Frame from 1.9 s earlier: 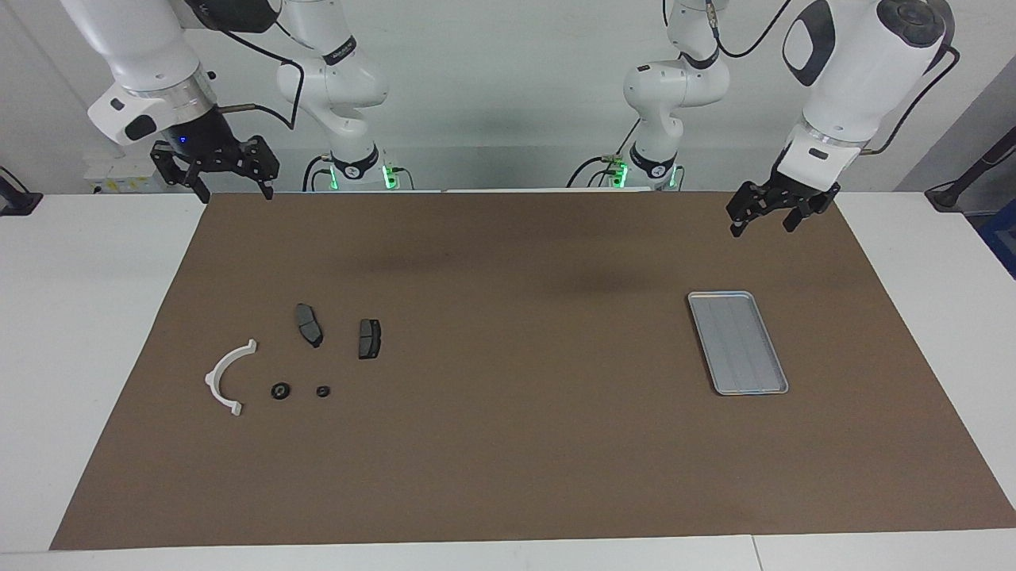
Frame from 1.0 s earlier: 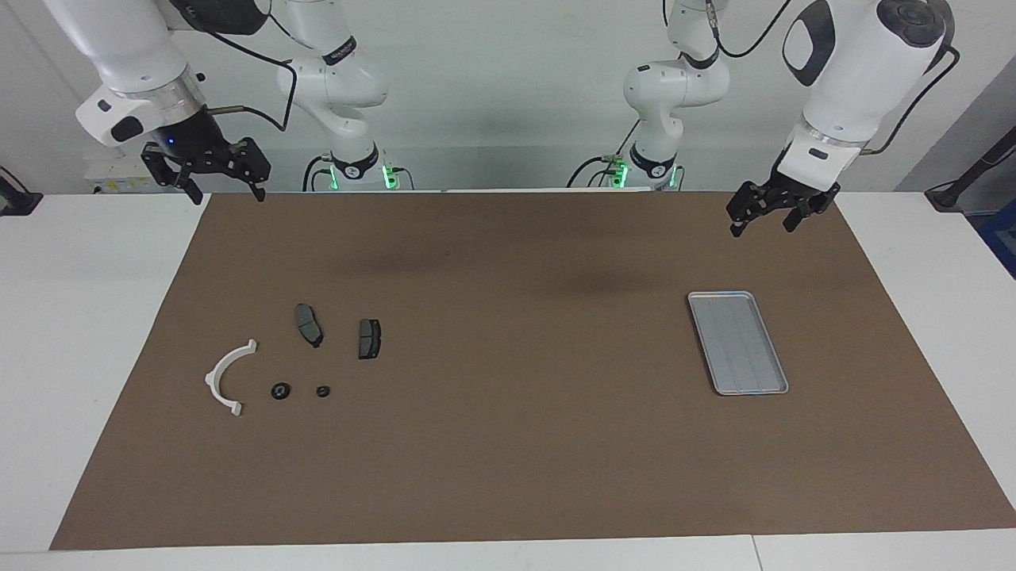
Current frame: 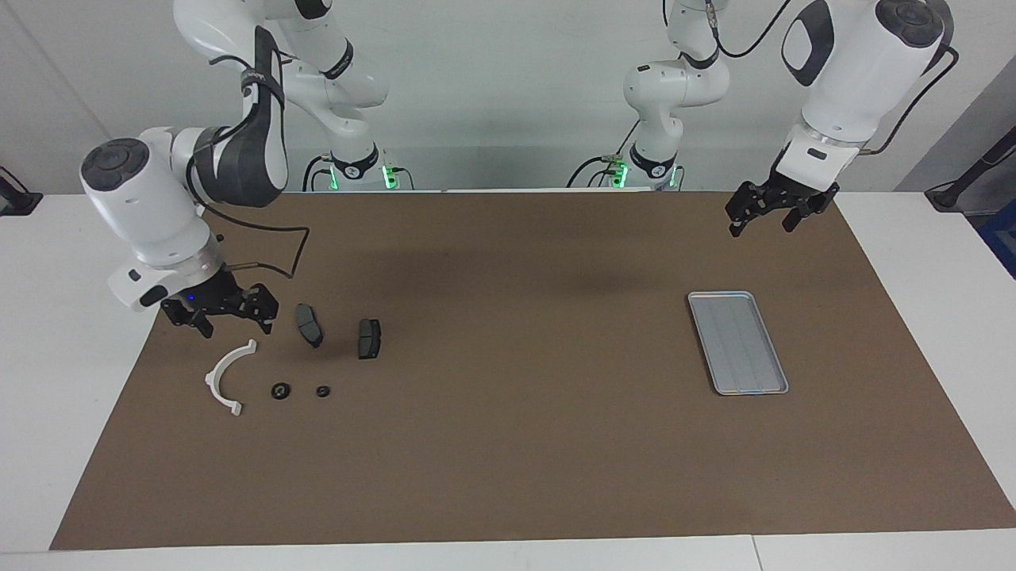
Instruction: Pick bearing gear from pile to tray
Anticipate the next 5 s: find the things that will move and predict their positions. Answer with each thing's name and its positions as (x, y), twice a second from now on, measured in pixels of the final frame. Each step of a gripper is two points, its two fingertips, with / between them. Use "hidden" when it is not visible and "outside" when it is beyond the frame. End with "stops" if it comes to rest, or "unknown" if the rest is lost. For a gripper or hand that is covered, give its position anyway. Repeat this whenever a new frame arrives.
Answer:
larger black bearing gear: (281, 390) (281, 390) (281, 390) (281, 390) (281, 390) (281, 390) (299, 380) (387, 347) (476, 320) (496, 324) (496, 334)
robot's left gripper: (738, 232)/(787, 227) (738, 232)/(787, 227) (736, 233)/(785, 227) (731, 232)/(779, 226) (729, 230)/(776, 224) (731, 231)/(778, 225) (734, 229)/(783, 224) (734, 229)/(782, 224) (732, 229)/(780, 224) (720, 237)/(768, 231) (687, 266)/(733, 259)
robot's right gripper: (211, 332)/(266, 329) (230, 367)/(281, 363) (238, 385)/(288, 381) (244, 393)/(292, 388) (254, 391)/(301, 386) (264, 391)/(297, 387) (268, 390)/(286, 388) (380, 347)/(398, 348) (478, 309)/(495, 311) (490, 328)/(506, 331) (489, 334)/(504, 337)

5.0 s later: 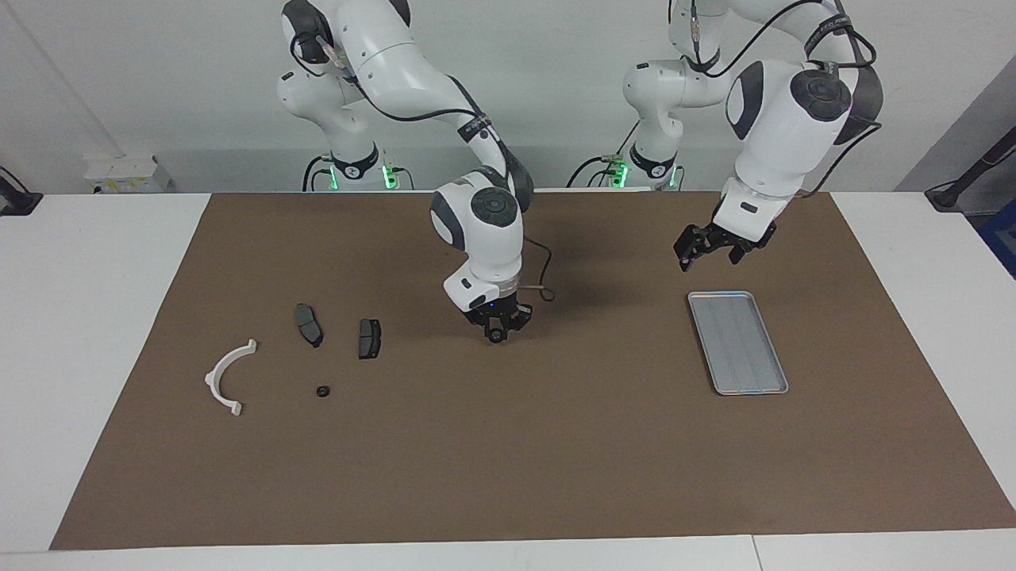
larger black bearing gear: (495, 335) (492, 339) (492, 339) (492, 339) hidden (492, 339) (492, 339) (492, 339) (492, 339) (510, 336) (562, 325)
robot's left gripper: (687, 268)/(733, 261) (685, 277)/(729, 269) (665, 285)/(708, 275) (601, 303)/(642, 290) (502, 354)/(541, 336) (482, 354)/(521, 336) (475, 350)/(512, 333) (476, 351)/(512, 334) (486, 347)/(503, 339) (496, 344)/(509, 337) (564, 333)/(579, 325)
robot's right gripper: (488, 335)/(504, 337) (482, 336)/(503, 339) (446, 348)/(481, 355) (326, 382)/(366, 382) (308, 384)/(347, 380) (298, 390)/(336, 384) (305, 390)/(332, 386) (312, 391)/(324, 390) (303, 394)/(316, 393) (300, 395)/(312, 393) (316, 390)/(329, 389)

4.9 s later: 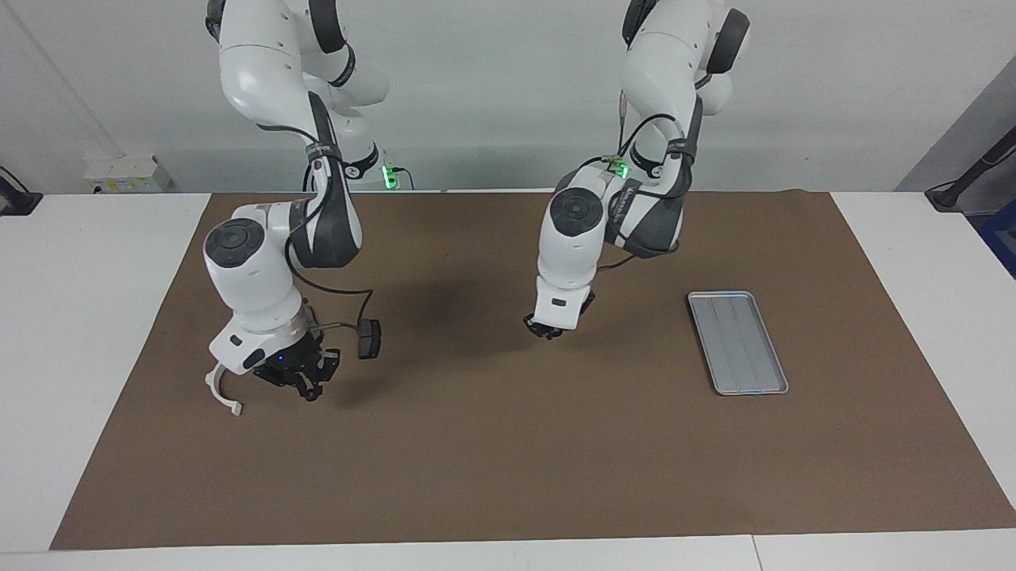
larger black bearing gear: (543, 330) (648, 305) (711, 312) (729, 313) (726, 311) stops
smaller black bearing gear: (311, 395) (423, 359) (485, 328) (504, 330) (506, 337) stops
robot's left gripper: (548, 338)/(562, 330) (650, 313)/(666, 308) (714, 321)/(729, 318) (730, 320)/(745, 318) (723, 318)/(738, 316) (724, 318)/(738, 316) (718, 319)/(733, 317) (715, 320)/(729, 317) (711, 320)/(738, 316) (704, 326)/(735, 320) (616, 328)/(654, 318)
robot's right gripper: (305, 392)/(318, 391) (418, 356)/(430, 357) (493, 319)/(504, 321) (498, 329)/(508, 331) (501, 336)/(511, 338) (490, 331)/(522, 337) (426, 348)/(465, 351) (283, 361)/(328, 354) (242, 290)/(290, 283) (241, 244)/(289, 240) (234, 213)/(290, 210)

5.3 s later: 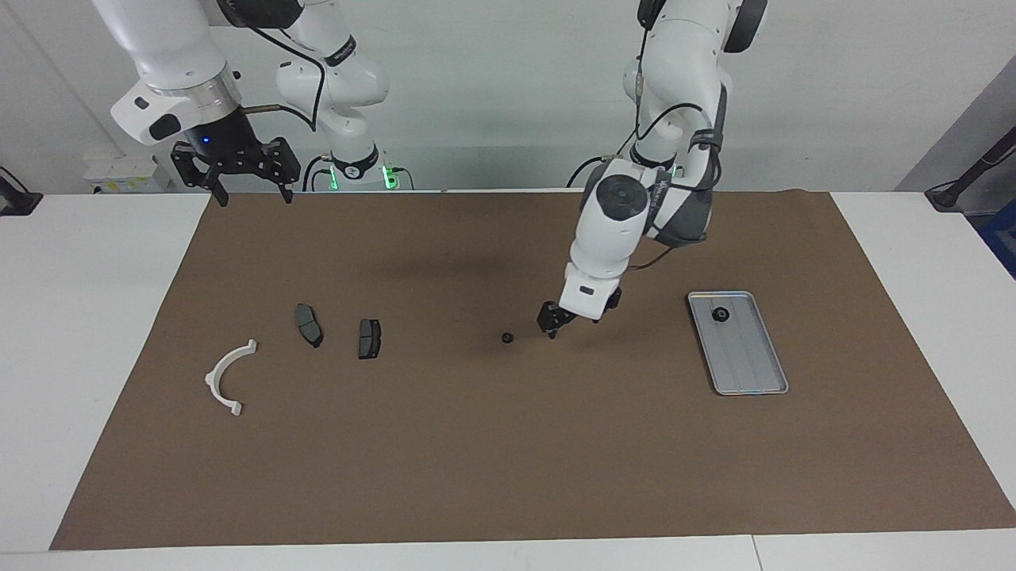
smaller black bearing gear: (506, 338) (506, 338) hidden hidden hidden hidden hidden (684, 357) (759, 368) (758, 363) (749, 357)
robot's left gripper: (553, 336)/(593, 322) (493, 352)/(532, 336) (489, 349)/(527, 332) (489, 350)/(519, 335) (492, 348)/(516, 336) (500, 346)/(509, 341) (568, 358)/(578, 352) (685, 363)/(694, 359) (761, 375)/(771, 371) (758, 370)/(767, 367) (750, 364)/(759, 360)

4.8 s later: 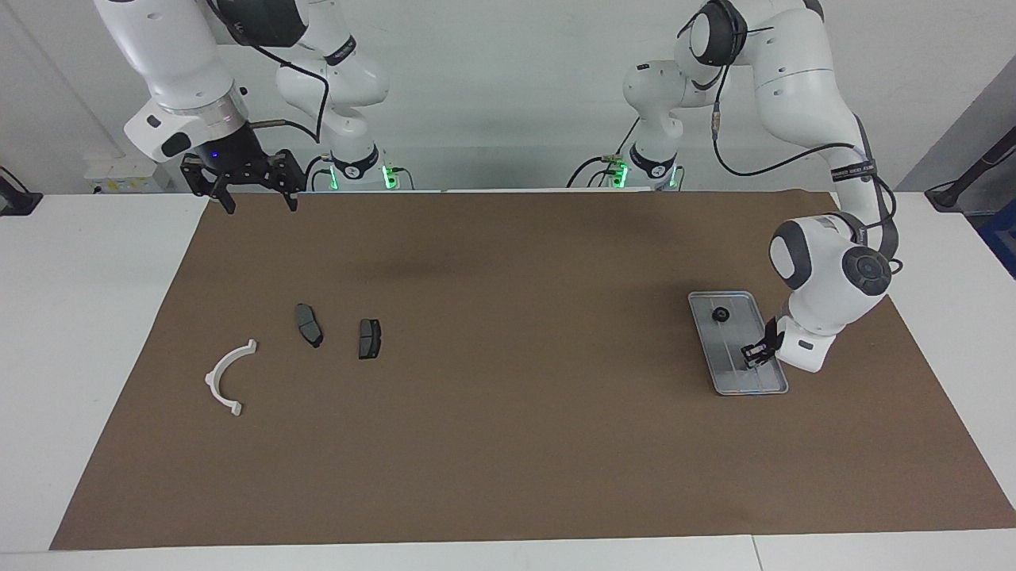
robot's left gripper: (751, 366)/(760, 362) (747, 362)/(756, 359) (741, 363)/(764, 355) (776, 327)/(803, 318) (771, 247)/(815, 235) (762, 231)/(807, 220) (760, 229)/(805, 219) (761, 229)/(806, 219) (761, 229)/(806, 219) (760, 229)/(805, 219) (748, 231)/(795, 223)

